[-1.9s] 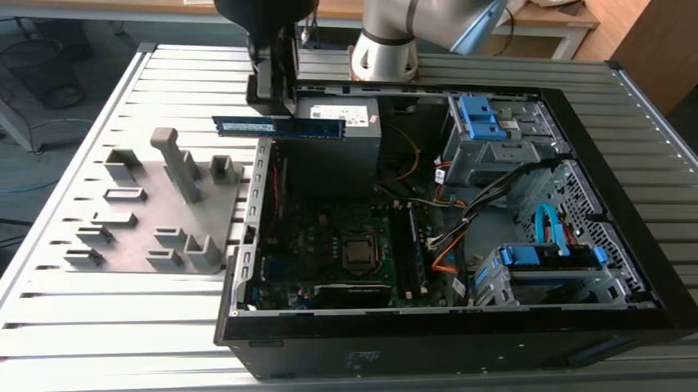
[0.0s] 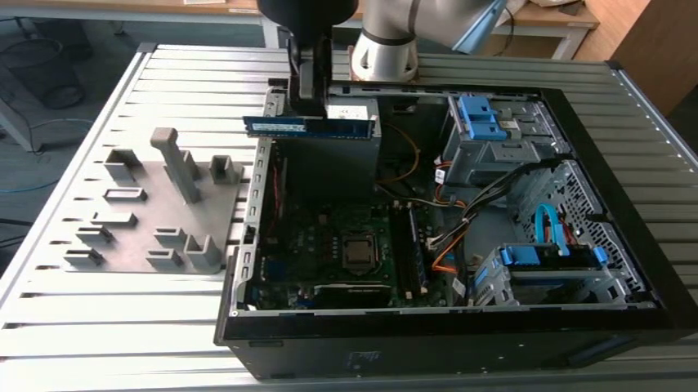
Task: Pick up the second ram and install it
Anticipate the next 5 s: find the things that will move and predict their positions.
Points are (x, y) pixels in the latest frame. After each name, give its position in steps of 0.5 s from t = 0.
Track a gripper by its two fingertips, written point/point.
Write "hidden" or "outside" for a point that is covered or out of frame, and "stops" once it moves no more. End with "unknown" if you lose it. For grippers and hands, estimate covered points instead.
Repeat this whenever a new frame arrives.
blue RAM stick: (309, 127) (317, 128) (325, 128) (333, 128) (341, 132) (349, 135) (355, 139) (360, 145) (365, 148) (369, 151) (373, 154)
gripper: (317, 126)/(317, 128) (325, 126)/(325, 128) (333, 126)/(332, 129) (340, 126)/(340, 129) (348, 127)/(348, 129) (357, 132)/(357, 134) (362, 138)/(362, 140) (367, 143)/(367, 145) (371, 146)/(371, 148) (375, 148)/(375, 151) (379, 151)/(379, 153)

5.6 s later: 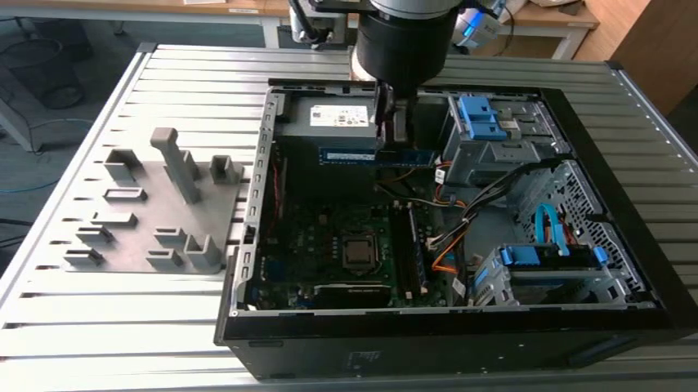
blue RAM stick: (377, 158) (382, 160) (386, 163) (392, 165) (397, 167) (402, 169) (408, 171) (415, 172) (422, 174) (429, 176) (421, 183)
gripper: (383, 154)/(383, 157) (387, 158)/(387, 160) (393, 160)/(393, 163) (398, 163)/(398, 165) (403, 165)/(403, 167) (408, 167)/(409, 169) (415, 169)/(415, 171) (422, 170)/(422, 173) (431, 172)/(431, 174) (435, 176)/(435, 178) (435, 183)/(435, 185)

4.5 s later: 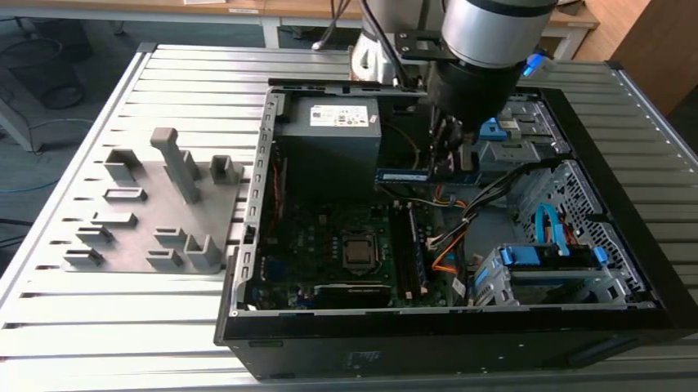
blue RAM stick: (429, 176) (421, 183) (413, 189) (406, 195) (401, 199) (400, 200) (398, 201) (395, 207) (393, 210) (393, 214) (393, 219)
gripper: (435, 176)/(435, 178) (435, 183)/(435, 185) (426, 188)/(426, 191) (410, 194)/(410, 196) (407, 197)/(407, 199) (407, 197)/(407, 199) (404, 200)/(404, 203) (400, 204)/(400, 207) (399, 208)/(399, 211) (399, 212)/(399, 214) (399, 216)/(399, 219)

